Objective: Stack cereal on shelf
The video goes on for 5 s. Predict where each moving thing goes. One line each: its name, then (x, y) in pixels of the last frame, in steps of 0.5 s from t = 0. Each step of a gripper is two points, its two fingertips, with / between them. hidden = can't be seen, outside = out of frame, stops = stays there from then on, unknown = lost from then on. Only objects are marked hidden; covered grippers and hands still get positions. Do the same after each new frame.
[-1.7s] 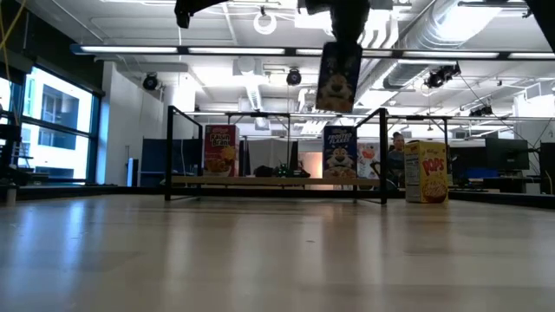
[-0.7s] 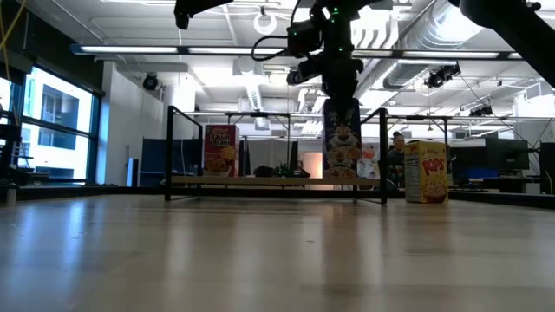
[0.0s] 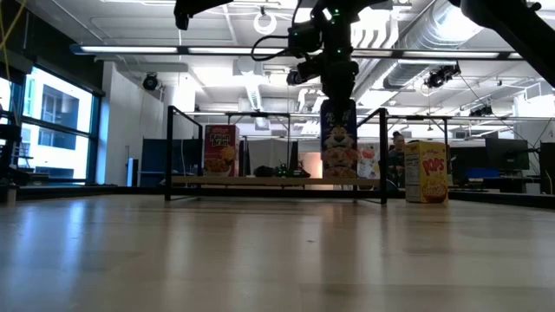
blue Frosted Flakes box: (338, 131) (342, 143) (343, 146) stops
robot's left gripper: outside outside outside outside outside outside outside outside outside (224, 23)/(232, 10) (222, 39)/(229, 24)
robot's right gripper: (339, 120)/(338, 121) (342, 134)/(340, 135) (343, 135)/(341, 135) (343, 135)/(341, 135) (344, 135)/(341, 134) (343, 118)/(340, 119) (331, 70)/(335, 79) (372, 31)/(380, 52) (382, 27)/(389, 45) (384, 68)/(405, 82) (418, 120)/(443, 125)

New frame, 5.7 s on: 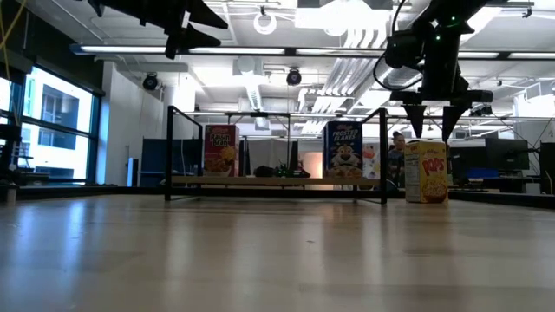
yellow Pops cereal box: (427, 172) (427, 172) (427, 171) (428, 170) (441, 152) hidden hidden (290, 120) (293, 132) (294, 144) (293, 147)
robot's left gripper: (222, 43)/(228, 28) (222, 42)/(228, 28) (221, 45)/(227, 31) (220, 49)/(226, 35) (219, 50)/(226, 35) (226, 19)/(231, 2) (226, 3)/outside stops
robot's right gripper: (419, 137)/(442, 140) (413, 144)/(435, 148) (415, 156)/(437, 158) (422, 159)/(438, 159) (432, 145)/(444, 145) (407, 52)/(413, 63) outside (293, 89)/(298, 93) (291, 125)/(294, 126) (291, 133)/(293, 133) (289, 134)/(290, 134)

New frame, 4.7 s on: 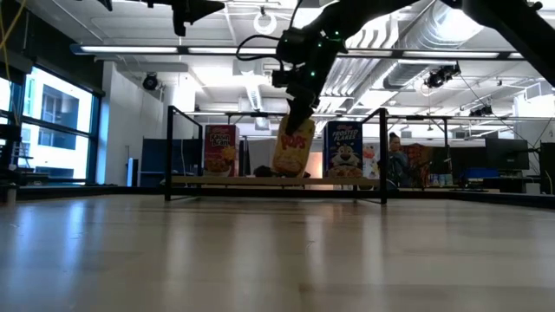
robot's left gripper: (226, 4)/outside (226, 4)/outside (226, 5)/outside (226, 9)/outside (225, 8)/outside (212, 5)/outside (202, 8)/outside (202, 9)/outside (200, 21)/(204, 0) (201, 18)/outside (200, 24)/(202, 4)
robot's right gripper: (289, 134)/(290, 134) (288, 134)/(290, 134) (289, 135)/(291, 133) (294, 137)/(294, 133) (300, 126)/(301, 123) (304, 71)/(309, 80) (319, 18)/(325, 37) (331, 2)/(338, 24) outside/(378, 25) outside/(553, 8) outside

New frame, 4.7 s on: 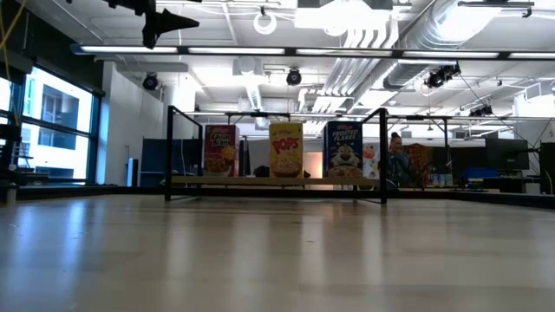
yellow Pops cereal box: hidden hidden hidden hidden hidden hidden hidden hidden (289, 116) (291, 122) (293, 129)
robot's right gripper: outside outside outside outside outside outside outside (283, 20)/(289, 26) (294, 109)/(295, 109) (299, 120)/(301, 121) (298, 123)/(300, 123)

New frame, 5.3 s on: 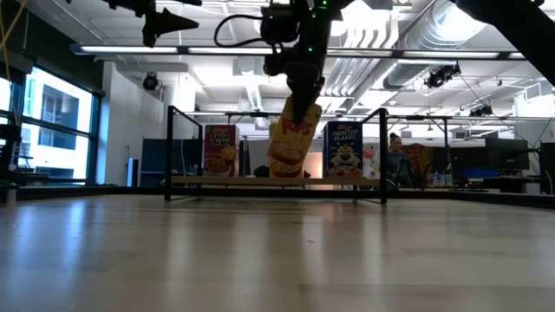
yellow Pops cereal box: (294, 133) (292, 135) (289, 144) stops
robot's left gripper: (199, 25)/(202, 6) (199, 25)/(202, 6) (199, 25)/(202, 6) (200, 25)/(202, 6) (205, 37)/(209, 19) (208, 33)/(211, 16) (206, 28)/(209, 11) (204, 23)/(207, 6) (203, 26)/(207, 10) stops
robot's right gripper: (298, 124)/(300, 124) (296, 127)/(297, 128) (296, 127)/(297, 128) (294, 127)/(294, 127) (295, 115)/(295, 114) (293, 103)/(295, 105) (295, 81)/(299, 87) (305, 97)/(305, 98) (303, 122)/(303, 122) (302, 137)/(302, 137) (303, 135)/(303, 135)

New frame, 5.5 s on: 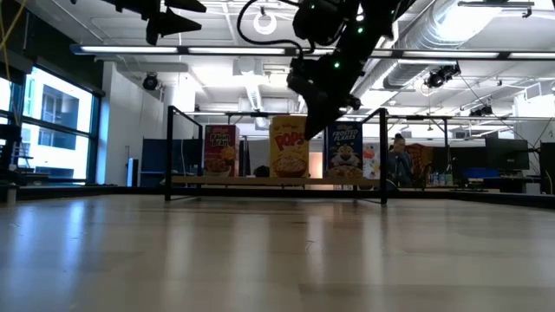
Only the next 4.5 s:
robot's left gripper: (202, 27)/(206, 12) (203, 25)/(207, 9) (202, 27)/(207, 10) (205, 21)/(205, 1) (103, 41)/(108, 16) outside outside outside outside outside
robot's right gripper: (307, 139)/(307, 139) (379, 147)/(379, 147) (339, 31)/(339, 31) (336, 17)/(336, 17) (336, 23)/(336, 23) (336, 39)/(336, 39) (338, 45)/(338, 45) (338, 48)/(338, 48) (339, 51)/(339, 51) (339, 52)/(339, 52)

